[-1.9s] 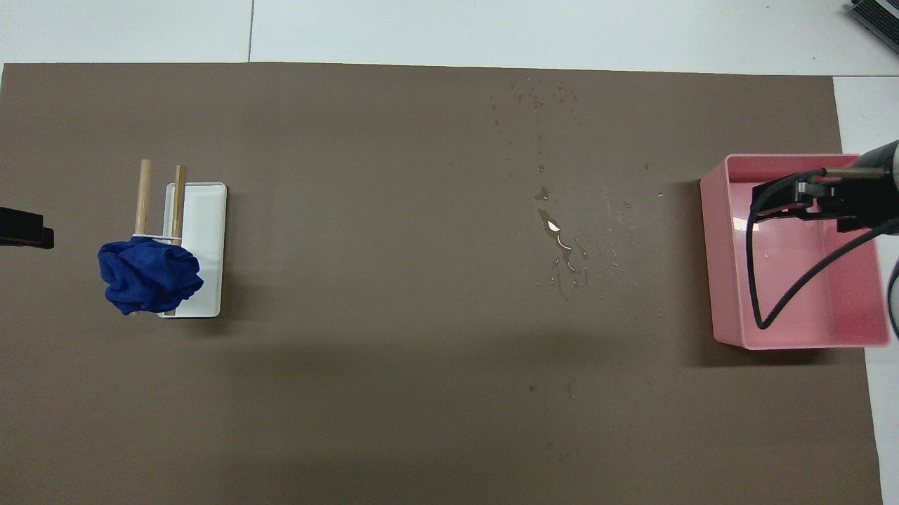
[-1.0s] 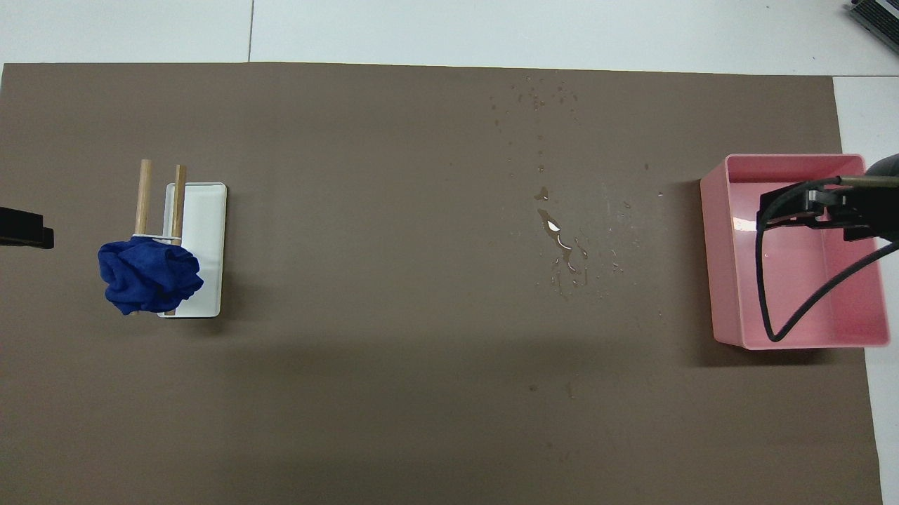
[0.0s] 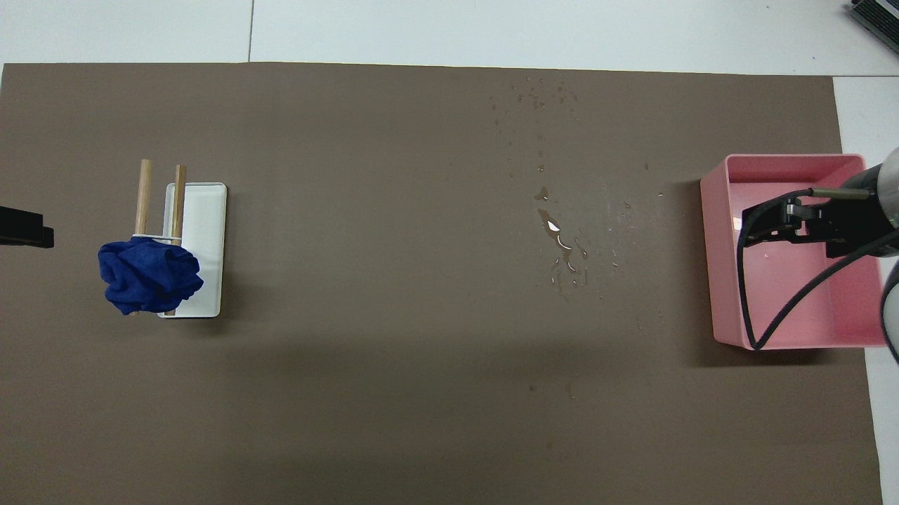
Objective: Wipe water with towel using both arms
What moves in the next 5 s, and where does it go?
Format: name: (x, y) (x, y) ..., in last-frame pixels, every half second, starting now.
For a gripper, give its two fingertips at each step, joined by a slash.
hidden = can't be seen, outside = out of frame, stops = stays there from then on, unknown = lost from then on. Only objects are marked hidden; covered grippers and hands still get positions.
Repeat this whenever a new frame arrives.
blue towel: (149, 275) (149, 275) (149, 275) (149, 275) (149, 275) (149, 275) (150, 275) (150, 273) (171, 263) (247, 258) (358, 255)
robot's left gripper: (42, 237)/outside (42, 237)/outside (45, 230)/outside (56, 241)/outside (89, 256)/(22, 269) (116, 241)/(60, 269) (130, 246)/(94, 266) (125, 253)/(117, 258) (122, 241)/(115, 245) (220, 230)/(215, 238) (344, 239)/(342, 248)
robot's right gripper: (827, 249)/(747, 239) (833, 250)/(753, 238) (829, 245)/(749, 233) (825, 249)/(745, 237) (824, 251)/(744, 239) (824, 251)/(745, 239) (823, 254)/(744, 242) (823, 254)/(743, 243) (821, 248)/(742, 235) (732, 242)/(669, 208) (606, 243)/(561, 187)

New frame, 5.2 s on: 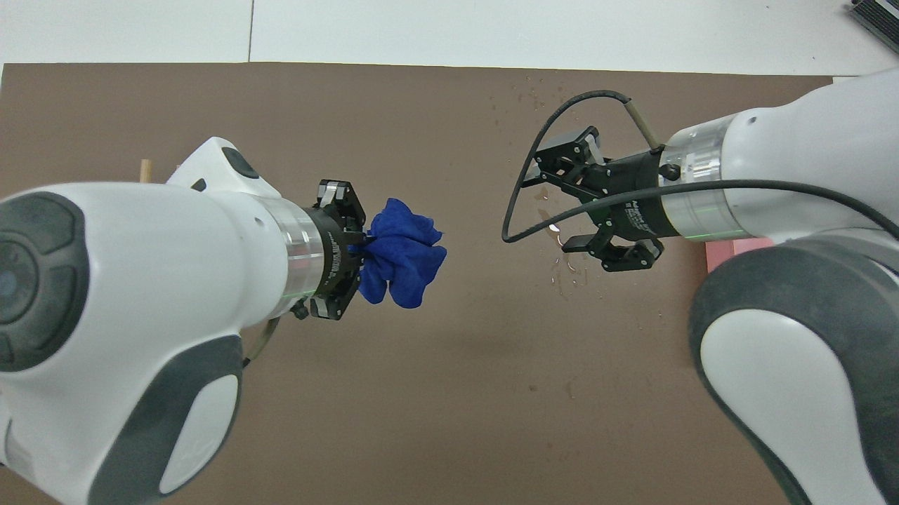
blue towel: (400, 252) (462, 237) (473, 224) (472, 224) (469, 217) (500, 195) (533, 157) (549, 129) (544, 128) (544, 141) (550, 180)
robot's left gripper: (384, 241)/(383, 250) (440, 226)/(441, 236) (458, 209)/(460, 219) (458, 209)/(460, 219) (445, 186)/(452, 228) (345, 144)/(345, 229) (236, 176)/(200, 246) (110, 209)/(47, 254) (62, 229)/outside (42, 234)/outside (50, 233)/outside
robot's right gripper: (559, 241)/(523, 181) (517, 246)/(486, 185) (493, 257)/(470, 194) (473, 223)/(469, 211) (480, 212)/(477, 201) (514, 191)/(511, 181) (551, 144)/(548, 135) (556, 119)/(554, 111) (554, 123)/(552, 117) (551, 144)/(550, 138) (558, 180)/(555, 174)

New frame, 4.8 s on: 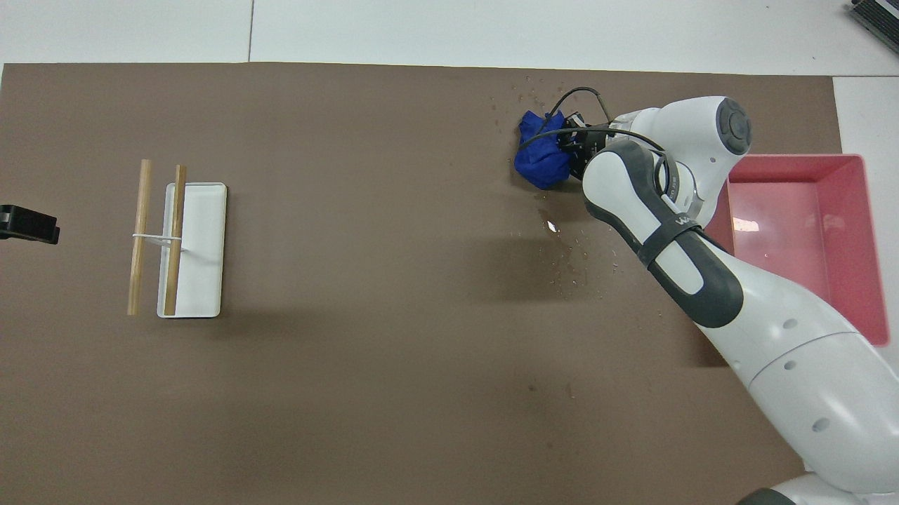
blue towel: (544, 151) (558, 212) (573, 270) (577, 300) (576, 283) (584, 218) (674, 199) (776, 220) (799, 267) (777, 289) (775, 295)
robot's left gripper: (48, 235)/outside (67, 230)/outside (85, 228)/(10, 228) stops
robot's right gripper: (554, 160)/(551, 154) (567, 218)/(564, 212) (587, 288)/(584, 282) (592, 319)/(588, 313) (579, 285)/(575, 279) (600, 187)/(595, 180) (692, 172)/(686, 165) (807, 201)/(801, 195) (810, 264)/(804, 259) (807, 286)/(782, 270) (835, 256)/(778, 240)

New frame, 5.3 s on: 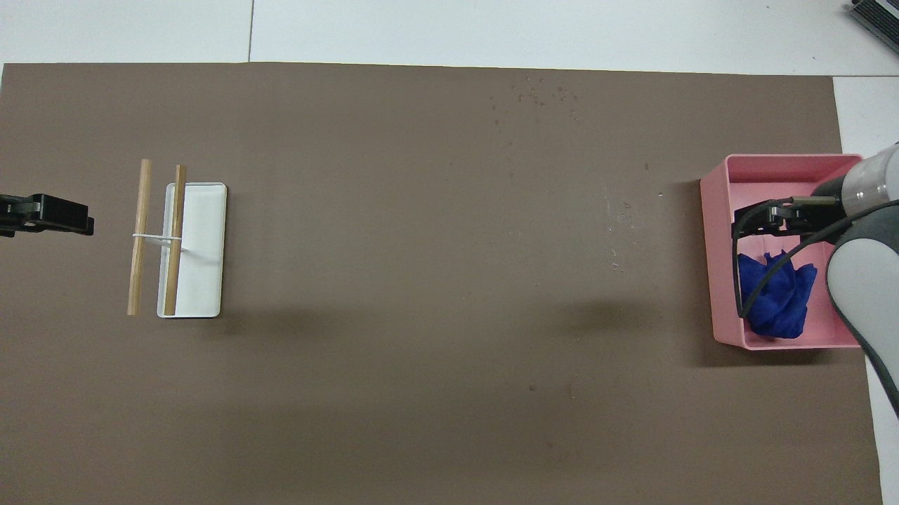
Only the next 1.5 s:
robot's right gripper: (800, 240)/(736, 233) (813, 227)/(738, 217) (810, 242)/(735, 233) (823, 241)/(746, 232)

